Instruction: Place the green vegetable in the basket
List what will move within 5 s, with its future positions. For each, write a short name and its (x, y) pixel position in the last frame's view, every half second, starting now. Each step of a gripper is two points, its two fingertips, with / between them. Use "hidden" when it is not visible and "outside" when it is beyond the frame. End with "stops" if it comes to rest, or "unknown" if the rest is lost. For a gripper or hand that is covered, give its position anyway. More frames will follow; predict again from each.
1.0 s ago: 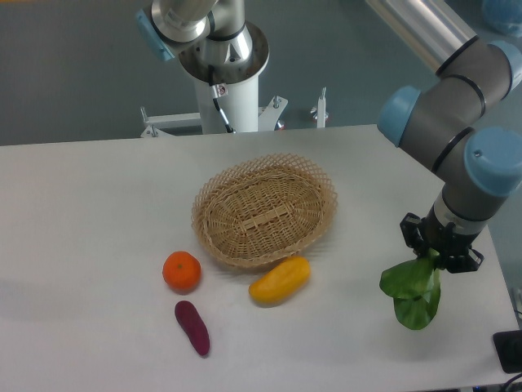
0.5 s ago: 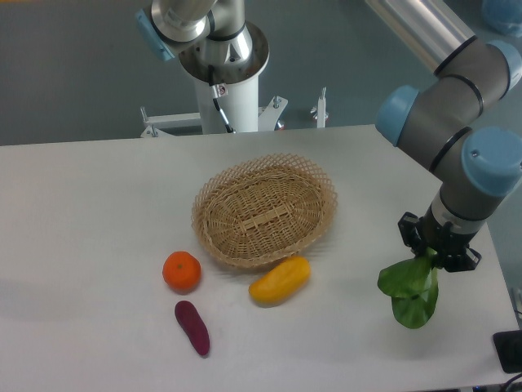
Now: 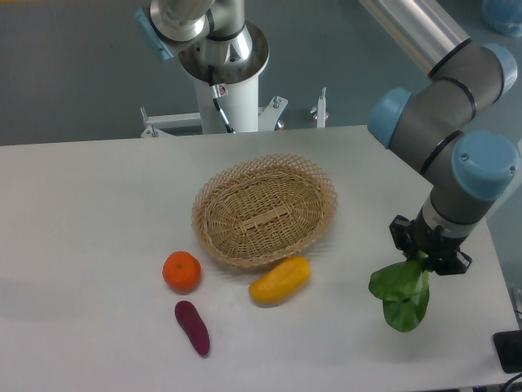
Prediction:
green bok choy: (405, 287) (365, 285) (311, 256) (266, 236) (231, 223) (227, 226) stops
gripper: (422, 270)/(409, 262) (383, 269)/(372, 261) (330, 242)/(320, 233) (280, 225)/(272, 216) (248, 213)/(239, 201) (253, 221)/(230, 188) (275, 229)/(249, 197) (323, 252)/(291, 219) (378, 273)/(339, 241) (428, 279)/(387, 245) (446, 278)/(406, 244)

